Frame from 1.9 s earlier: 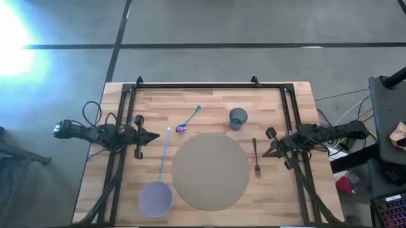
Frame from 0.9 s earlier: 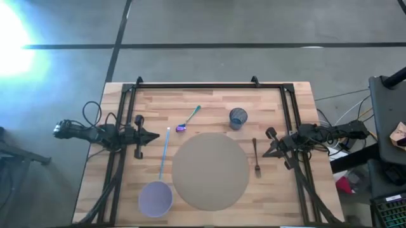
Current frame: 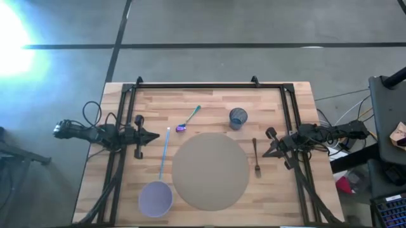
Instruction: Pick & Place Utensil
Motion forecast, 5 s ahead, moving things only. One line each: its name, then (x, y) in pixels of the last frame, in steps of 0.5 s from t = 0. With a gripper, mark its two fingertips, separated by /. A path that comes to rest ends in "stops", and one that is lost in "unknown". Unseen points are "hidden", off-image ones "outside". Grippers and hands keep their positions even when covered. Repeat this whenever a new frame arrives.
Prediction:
robot's right gripper: (262, 157)/(262, 157) (262, 157)/(262, 157) (262, 157)/(262, 157) (262, 157)/(262, 157) (262, 157)/(262, 157) (262, 157)/(262, 157) (262, 157)/(262, 157) (265, 154)/(265, 154) (269, 151)/(269, 151) (267, 137)/(266, 135) (270, 132)/(268, 124)

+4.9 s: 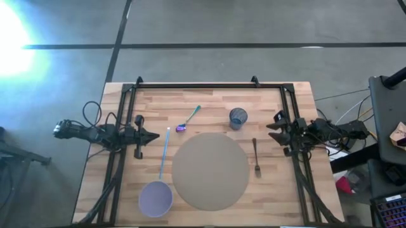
blue translucent cup: (238, 118) (238, 118) (238, 118) (238, 118) (238, 118) (238, 118) (238, 118) (239, 119) (242, 120) (244, 122) (250, 132)
robot's right gripper: (268, 133)/(266, 126) (273, 121)/(273, 112) (266, 117)/(269, 108) (257, 119)/(260, 110) (246, 119)/(248, 111) (238, 125)/(239, 117) (236, 126)/(236, 118) (238, 128)/(239, 121) (240, 127)/(240, 127) (245, 130)/(245, 130) (254, 147)/(254, 146)

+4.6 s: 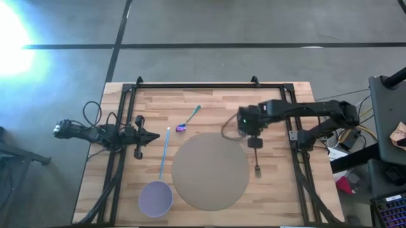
blue translucent cup: (246, 126) (250, 134) (246, 133) (241, 139) hidden hidden hidden hidden (233, 148) stops
robot's left gripper: (160, 137)/(160, 137) (160, 137)/(160, 137) (160, 137)/(160, 137) (160, 137)/(160, 137) (160, 138)/(160, 138) (160, 137)/(160, 137) (160, 137)/(160, 137) (160, 138)/(160, 138) (160, 138)/(160, 138) (160, 136)/(160, 138) (158, 128)/(159, 135)
robot's right gripper: (248, 133)/(248, 133) (253, 145)/(253, 144) (248, 138)/(248, 138) (242, 145)/(242, 145) (237, 150)/(237, 150) (234, 153)/(234, 153) (234, 156)/(234, 156) (235, 157)/(234, 154) (236, 159)/(234, 151) (239, 157)/(236, 149) (246, 151)/(244, 142)

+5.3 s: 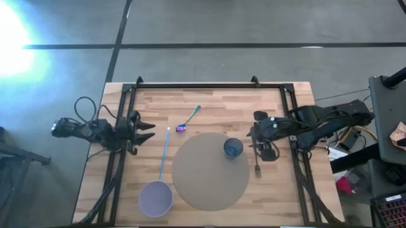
purple bowl: (155, 199) (155, 199) (155, 199) (155, 199) (155, 199) (155, 199) (155, 199) (155, 199) (156, 198) (167, 190) (182, 180)
robot's left gripper: (157, 128)/(157, 135) (156, 134)/(156, 141) (156, 145)/(155, 153) (159, 162)/(157, 170) (155, 172)/(155, 180) (158, 176)/(157, 184) (161, 179)/(161, 186) (161, 178)/(160, 186) (160, 182)/(160, 182) (166, 182)/(166, 182) (185, 164)/(185, 165)

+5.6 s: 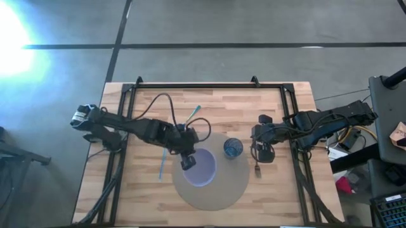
purple bowl: (199, 167) (199, 167) (202, 172) (203, 174) stops
robot's left gripper: (195, 151)/(195, 151) (192, 151)/(192, 152) (195, 160)/(195, 160) (198, 157)/(198, 157) (200, 160)/(200, 160) (200, 159)/(200, 160) (200, 160)/(200, 160) (200, 159)/(201, 161) (202, 157)/(203, 162) (202, 153)/(203, 158) (197, 139)/(199, 145)
robot's right gripper: (251, 147)/(251, 138) (253, 146)/(253, 138) (254, 146)/(254, 138) (255, 146)/(255, 138) (255, 146)/(255, 138) (255, 147)/(256, 138) (255, 147)/(256, 138) (255, 147)/(256, 139) (255, 147)/(256, 139) (255, 147)/(256, 139) (257, 149)/(259, 141)

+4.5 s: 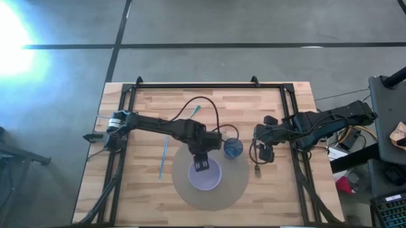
robot's left gripper: (202, 153)/(203, 158) (197, 139)/(199, 145) (188, 132)/(190, 137) (180, 130)/(182, 135) (174, 124)/(176, 128) stops
robot's right gripper: (255, 147)/(256, 139) (257, 149)/(259, 141) (259, 155)/(261, 148) (258, 155)/(263, 150) (258, 154)/(263, 150) (264, 147)/(271, 144) (260, 156)/(267, 151) (260, 159)/(266, 155) (257, 162)/(263, 158) stops

